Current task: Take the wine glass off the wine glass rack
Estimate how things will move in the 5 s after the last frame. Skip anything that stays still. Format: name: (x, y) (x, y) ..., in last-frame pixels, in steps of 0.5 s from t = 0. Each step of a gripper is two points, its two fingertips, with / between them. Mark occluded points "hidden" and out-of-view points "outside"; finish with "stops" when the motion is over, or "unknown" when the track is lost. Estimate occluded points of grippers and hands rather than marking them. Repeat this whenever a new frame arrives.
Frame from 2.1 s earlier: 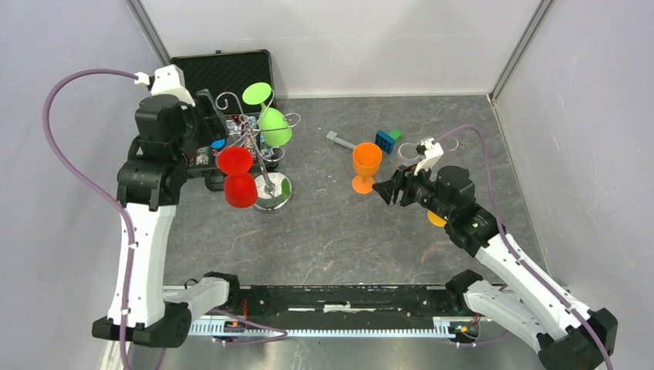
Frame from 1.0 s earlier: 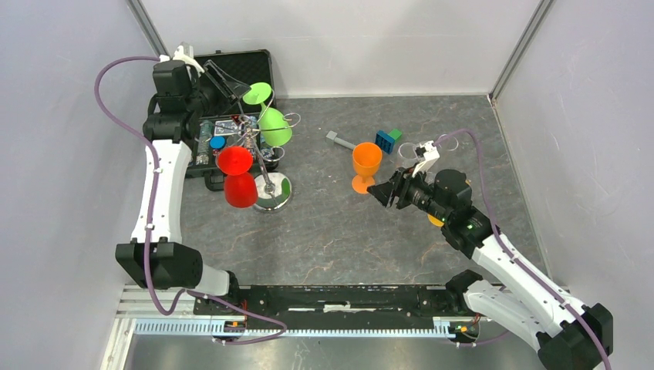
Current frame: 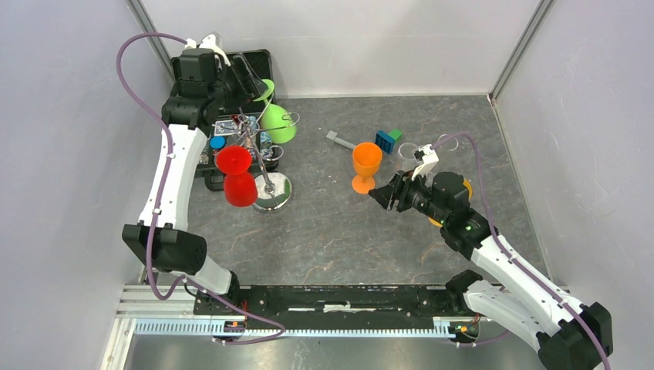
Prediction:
green wine glass: (274, 113) (272, 114) (274, 113) (263, 109) (255, 105) (265, 102) (262, 108) (261, 110) (248, 104) (252, 87) (280, 65)
robot's left gripper: (245, 95)/(265, 86) (244, 97)/(263, 89) (247, 96)/(256, 90) (244, 85)/(244, 85) (247, 81)/(247, 81) (257, 77)/(257, 77) (247, 80)/(247, 80) (236, 81)/(236, 81) (228, 79)/(228, 79) (235, 63)/(235, 63) (262, 38)/(262, 38)

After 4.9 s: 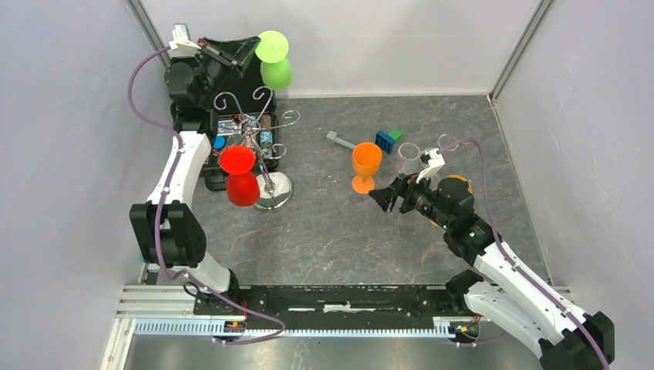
green wine glass: (274, 62) (328, 82) (361, 122) (378, 141) (385, 145) (386, 142) (386, 157) (388, 193) (403, 200) (411, 200) (410, 199)
robot's left gripper: (258, 37)/(258, 37) (311, 53)/(311, 53) (343, 91)/(343, 91) (348, 103)/(348, 103) (346, 107)/(345, 105) (340, 131)/(337, 124) (300, 160)/(321, 173) (289, 158)/(312, 173) (276, 157)/(302, 170) (269, 158)/(296, 170) (268, 159)/(295, 171)
robot's right gripper: (371, 191)/(389, 185) (376, 185)/(395, 178) (399, 167)/(405, 157) (405, 171)/(399, 158) (405, 169)/(405, 169) (403, 155)/(403, 155) (392, 168)/(392, 168) (395, 205)/(395, 205) (408, 210)/(408, 210) stops

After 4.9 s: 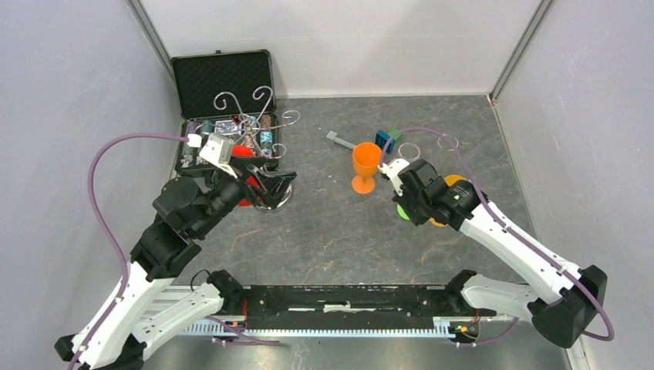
robot's left gripper: (268, 158)/(295, 171) (267, 159)/(294, 171) (264, 158)/(291, 170) (224, 163)/(255, 167) (190, 166)/(224, 158) (211, 156)/(244, 150) (210, 156)/(238, 148) (213, 156)/(229, 152) (221, 155)/(233, 152) (226, 153)/(240, 148) (240, 153)/(245, 150)
robot's right gripper: (412, 213)/(412, 213) (411, 216)/(411, 216) (411, 216)/(417, 211) (394, 203)/(415, 186) (379, 188)/(400, 168) (374, 196)/(394, 177) stops

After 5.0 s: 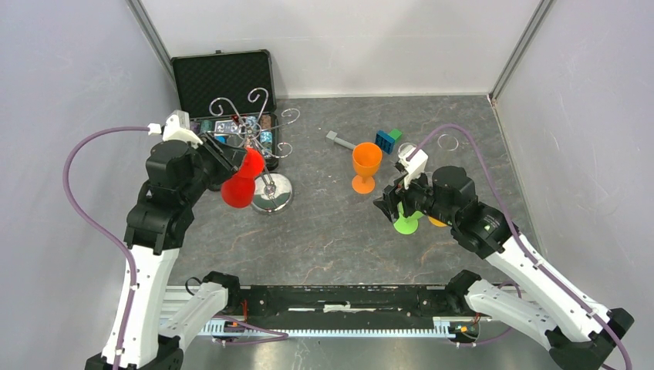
red wine glass: (241, 178) (227, 180) (215, 182) (225, 174) (236, 172) (252, 184) (274, 190) (289, 184) (305, 173) (319, 168) (338, 166)
robot's left gripper: (239, 153)/(245, 149) (239, 153)/(239, 153) (222, 153)/(222, 153) (229, 141)/(229, 141) (242, 145)/(242, 145) (249, 158)/(249, 158) (278, 177)/(278, 177) (268, 152)/(268, 152) (267, 135)/(267, 135) (294, 139)/(294, 139) (291, 138)/(291, 138)
robot's right gripper: (374, 200)/(392, 183) (373, 199)/(391, 182) (372, 199)/(390, 182) (372, 199)/(390, 182) (372, 199)/(391, 181) (366, 202)/(387, 182) (356, 207)/(371, 188) (361, 199)/(363, 186) (357, 187)/(349, 170) (357, 181)/(347, 171) (353, 178)/(353, 178)

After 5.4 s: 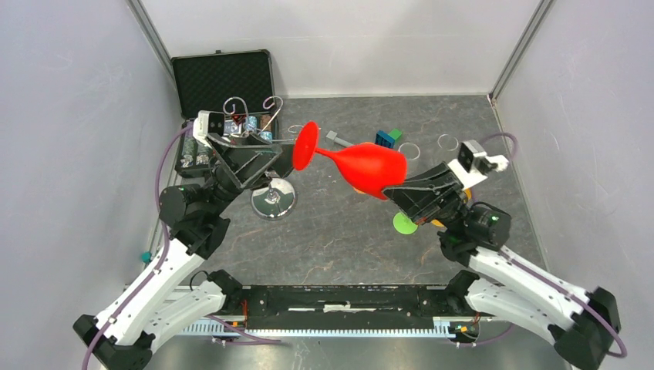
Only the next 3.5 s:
red wine glass: (356, 163) (366, 178) (375, 191) (377, 197) (374, 204) (375, 211) stops
robot's left gripper: (306, 144)/(282, 146) (296, 145)/(297, 156) (292, 156)/(306, 165) (291, 162)/(306, 172) (287, 162)/(303, 172) (282, 164)/(300, 171) (216, 164)/(243, 163) (150, 198)/(184, 187)
robot's right gripper: (382, 184)/(382, 184) (376, 169)/(376, 169) (376, 208)/(376, 208) (378, 213)/(378, 213) (373, 215)/(374, 213) (368, 213)/(375, 201) (395, 178)/(426, 158) (482, 168)/(524, 177)

